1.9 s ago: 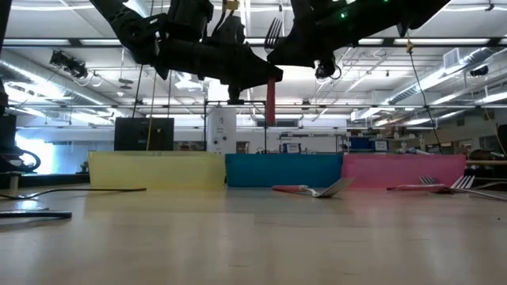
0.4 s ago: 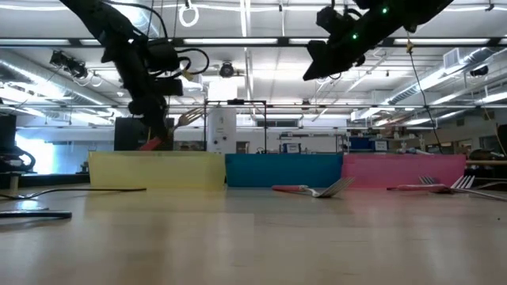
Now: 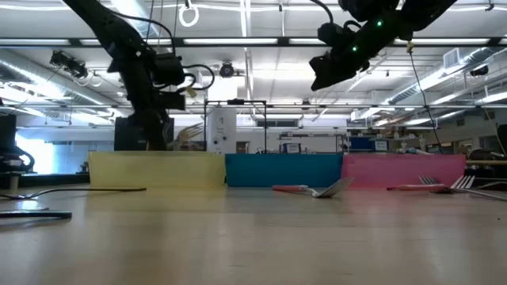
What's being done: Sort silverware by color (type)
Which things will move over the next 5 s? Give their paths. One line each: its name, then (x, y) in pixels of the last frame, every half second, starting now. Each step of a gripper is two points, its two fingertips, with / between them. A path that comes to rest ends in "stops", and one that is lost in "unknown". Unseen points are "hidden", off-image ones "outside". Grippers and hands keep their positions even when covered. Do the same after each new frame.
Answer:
red-handled fork: (170, 142) (154, 155) hidden hidden hidden hidden hidden hidden hidden hidden hidden
robot's left gripper: (166, 157)/(165, 157) (164, 162)/(163, 163) (162, 161)/(162, 163) (192, 131)/(192, 132) (178, 123)/(176, 122) (168, 124)/(166, 121) (143, 119)/(138, 115) (74, 99)/(69, 91) outside outside outside
robot's right gripper: (312, 89)/(319, 87) (317, 91)/(323, 89) (316, 81)/(322, 79) (341, 76)/(345, 78) (403, 111)/(401, 114) (424, 127)/(422, 132) (458, 126)/(454, 134) (460, 150)/(452, 154) (474, 158)/(463, 161) outside/(500, 159) outside

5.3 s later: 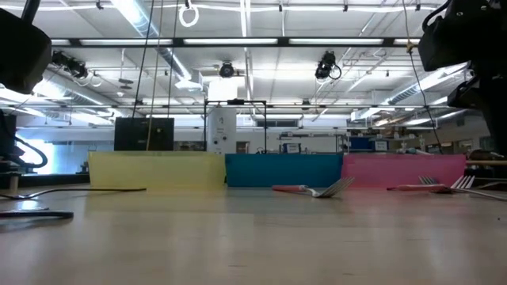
dark-handled utensil: (30, 215) (38, 165) (123, 128) (229, 110) (250, 93) (255, 93) (264, 108) (274, 125) (285, 142) hidden hidden
robot's left gripper: outside outside (119, 128)/(119, 128) (228, 113)/(228, 113) (258, 92)/(258, 92) (256, 90)/(256, 90) (267, 107)/(267, 107) (274, 136)/(274, 136) (280, 147)/(280, 147) (274, 160)/(274, 160) (272, 169)/(272, 170)
robot's right gripper: outside outside/(504, 153) (459, 132)/(448, 139) (362, 75)/(364, 80) (345, 87)/(349, 88) (340, 91)/(346, 89) (351, 83)/(358, 80) (351, 89)/(358, 87) (348, 89)/(354, 88) (344, 89)/(349, 89) (342, 89)/(347, 89)

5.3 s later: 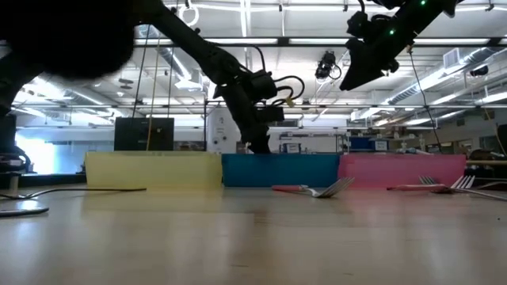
red-handled fork: (433, 187) (433, 187) (433, 187) (433, 187) (433, 187) (435, 187) (444, 187) (438, 181) (402, 144) (354, 93) (328, 64)
robot's left gripper: (273, 165)/(273, 166) (279, 153)/(279, 153) (277, 151)/(278, 152) (260, 117)/(260, 115) (254, 82)/(254, 80) (254, 81)/(253, 79) (255, 81)/(254, 79) (255, 81)/(254, 79) (246, 83)/(245, 79) (262, 58)/(259, 52) (297, 40)/(294, 36)
robot's right gripper: (341, 89)/(346, 89) (338, 88)/(342, 90) (345, 95)/(349, 97) (394, 121)/(391, 125) (412, 150)/(404, 152) (436, 192)/(426, 190) (438, 199)/(431, 197) (426, 192)/(423, 191) (386, 146)/(385, 146) (332, 78)/(333, 79) (308, 32)/(309, 33)

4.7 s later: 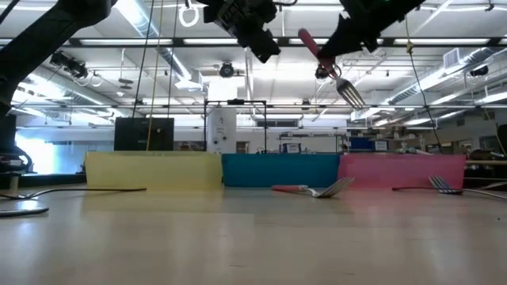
red-handled fork: (331, 70) (326, 60) (322, 50) (317, 40) (318, 40) (282, 62) (247, 84) (212, 106) (176, 126) hidden hidden
robot's left gripper: (278, 52)/(275, 47) (306, 32)/(303, 29) (311, 33)/(309, 30) (310, 17)/(308, 13) (314, 14)/(312, 12) (311, 17)/(311, 16) (292, 46)/(292, 46) (227, 88)/(227, 87) (190, 118)/(190, 118) (161, 149)/(161, 149) (170, 159)/(170, 159)
robot's right gripper: (320, 57)/(320, 58) (310, 31)/(310, 32) (310, 29)/(311, 29) (310, 28)/(311, 28) (310, 27)/(310, 27) (309, 27)/(311, 28) (309, 28)/(313, 29) (317, 54)/(322, 54) (324, 71)/(328, 70) stops

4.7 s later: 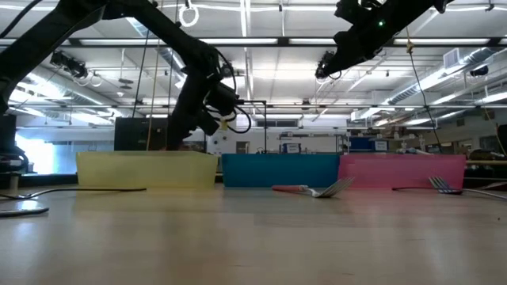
thin silver utensil: (455, 188) (455, 188) (455, 188) (455, 188) (455, 188) (455, 188) (456, 189) (457, 189) (458, 189) (462, 178) (453, 153)
robot's left gripper: (166, 158)/(166, 158) (172, 158)/(172, 159) (180, 154)/(179, 155) (207, 124)/(206, 120) (199, 136)/(198, 131) (200, 135)/(199, 130) (209, 117)/(207, 112) (232, 87)/(230, 82) (232, 87)/(230, 81) (228, 92)/(226, 87) (221, 102)/(219, 98)
robot's right gripper: (325, 74)/(330, 72) (325, 74)/(330, 72) (325, 73)/(330, 72) (363, 108)/(367, 109) (431, 150)/(438, 150) (450, 148)/(458, 150) (465, 164)/(473, 166) (477, 184)/(484, 185) (493, 200)/(500, 199) (498, 200)/(499, 200) (482, 154)/(483, 154)

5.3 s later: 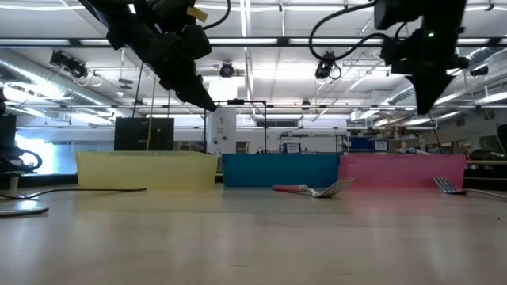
thin silver utensil: (415, 112) (387, 133) hidden hidden hidden hidden hidden hidden hidden hidden hidden
robot's left gripper: (215, 109)/(212, 104) (207, 116)/(203, 112) (190, 127)/(189, 121) (183, 131)/(180, 126) (184, 134)/(182, 129) (216, 137)/(212, 134) (258, 111)/(255, 110) (284, 148)/(275, 149) (302, 161)/(291, 165) (309, 175)/(298, 180) (306, 193)/(295, 197)
robot's right gripper: (425, 115)/(426, 115) (390, 133)/(390, 132) (400, 172)/(400, 171) (400, 178)/(401, 177) (393, 169)/(395, 166) (373, 151)/(375, 149) (373, 150)/(375, 148) stops

